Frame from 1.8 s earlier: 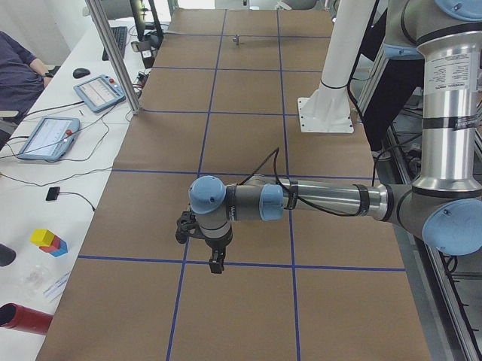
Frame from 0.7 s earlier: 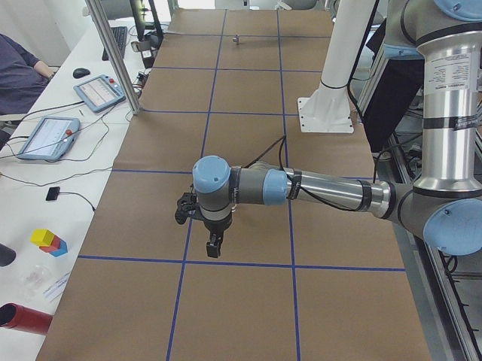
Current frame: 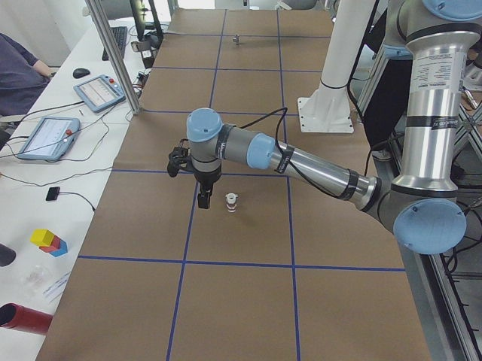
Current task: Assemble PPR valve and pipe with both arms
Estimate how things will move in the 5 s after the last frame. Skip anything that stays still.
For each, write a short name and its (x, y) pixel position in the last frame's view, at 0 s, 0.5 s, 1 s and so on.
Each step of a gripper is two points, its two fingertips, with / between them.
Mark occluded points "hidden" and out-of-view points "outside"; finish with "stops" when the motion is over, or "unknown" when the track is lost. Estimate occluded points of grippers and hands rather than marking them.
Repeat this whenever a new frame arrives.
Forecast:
white PPR valve: (232, 202) (232, 202) (232, 202) (232, 202) (232, 202) (232, 202) (232, 202) (232, 202) (232, 202) (225, 165) (220, 138)
robot's left gripper: (206, 209)/(212, 185) (215, 196)/(219, 176) (215, 206)/(219, 188) (218, 208)/(222, 189) (223, 208)/(227, 190) (227, 211)/(231, 194) (230, 210)/(233, 195) (231, 207)/(233, 196) (232, 204)/(234, 195) (226, 167)/(228, 159) (210, 124)/(211, 118)

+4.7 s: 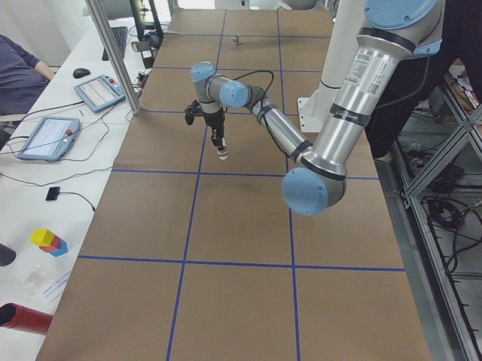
white PPR valve: (222, 150) (219, 130) (215, 109) (215, 101) (219, 104) stops
robot's left gripper: (221, 148)/(222, 142) (204, 113)/(205, 107) (206, 99)/(207, 94) (217, 101)/(218, 96) (219, 105)/(220, 100) (219, 106)/(220, 101) (218, 110)/(220, 100) (216, 107)/(218, 95) (207, 97)/(210, 85) (205, 103)/(208, 89) (206, 104)/(208, 90)
robot's right gripper: (243, 6)/(242, 0) (241, 6)/outside (238, 4)/outside (239, 5)/outside (238, 4)/outside (238, 5)/outside (238, 5)/outside (238, 5)/outside (240, 10)/(238, 3) (239, 23)/(236, 17) (238, 32)/(234, 26)

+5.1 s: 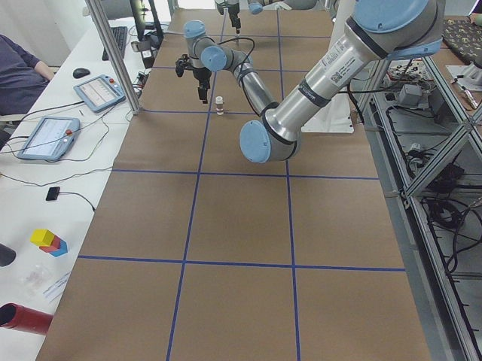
small metal pipe fitting: (236, 39) (236, 39) (236, 39) (236, 39) (236, 39) (236, 39) (236, 39) (235, 39) (230, 35) (224, 34) (220, 47)
robot's left gripper: (205, 104)/(208, 90) (206, 104)/(208, 90) (206, 104)/(208, 90) (206, 104)/(208, 90) (206, 104)/(208, 91) (206, 104)/(209, 91) (206, 104)/(209, 91) (206, 104)/(209, 91) (206, 105)/(209, 91) (206, 121)/(211, 106) (202, 147)/(210, 132)
robot's right gripper: (238, 34)/(234, 28) (238, 39)/(234, 33) (239, 40)/(235, 36) (238, 41)/(235, 37) (238, 41)/(235, 38) (238, 41)/(236, 38) (239, 41)/(237, 38) (239, 40)/(237, 38) (237, 39)/(236, 37) (225, 32)/(225, 30) (215, 42)/(216, 40)

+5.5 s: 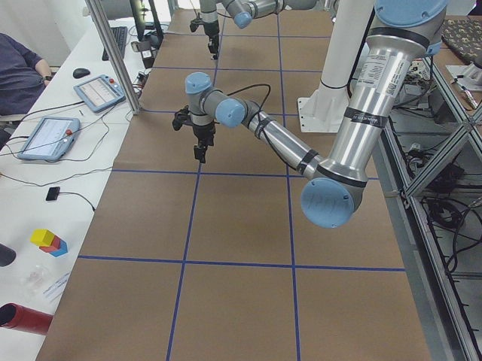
small metal pipe fitting: (215, 59) (213, 82) (215, 87) (216, 91) (216, 92) (215, 93) stops
robot's left gripper: (203, 164)/(211, 149) (205, 180)/(212, 164) (205, 187)/(212, 170) stops
robot's right gripper: (215, 62)/(216, 60) (213, 81)/(215, 78) (217, 90)/(218, 86) (217, 91)/(218, 88) (216, 91)/(218, 88) (216, 93)/(217, 89) (218, 95)/(219, 91) stops

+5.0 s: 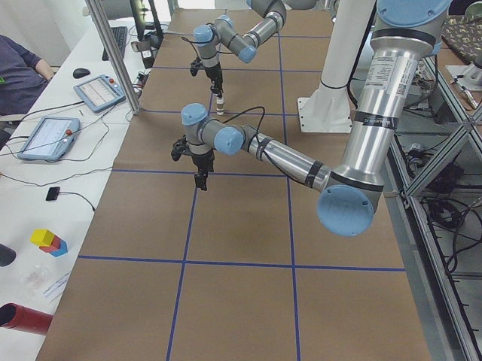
robot's left gripper: (204, 190)/(211, 173) (205, 190)/(211, 173) (204, 190)/(211, 173) (204, 190)/(211, 173) (204, 189)/(211, 173) (202, 189)/(209, 173) (197, 202)/(207, 184) (196, 227)/(208, 208) (191, 268)/(206, 245) (199, 283)/(213, 258) (202, 273)/(211, 247)
robot's right gripper: (220, 97)/(221, 94) (220, 98)/(221, 94) (220, 98)/(221, 94) (219, 99)/(220, 96) (217, 101)/(220, 91) (215, 95)/(218, 84) (216, 58)/(218, 49) (222, 31)/(220, 22) (227, 15)/(224, 9) (237, 13)/(234, 7) (237, 12)/(234, 6)

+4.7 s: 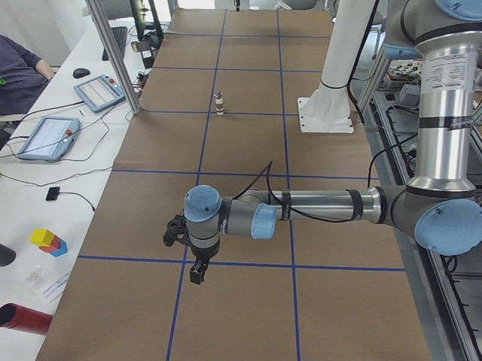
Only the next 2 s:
robot's left gripper: (201, 280)/(212, 254) (203, 271)/(212, 245) (204, 270)/(214, 244) stops

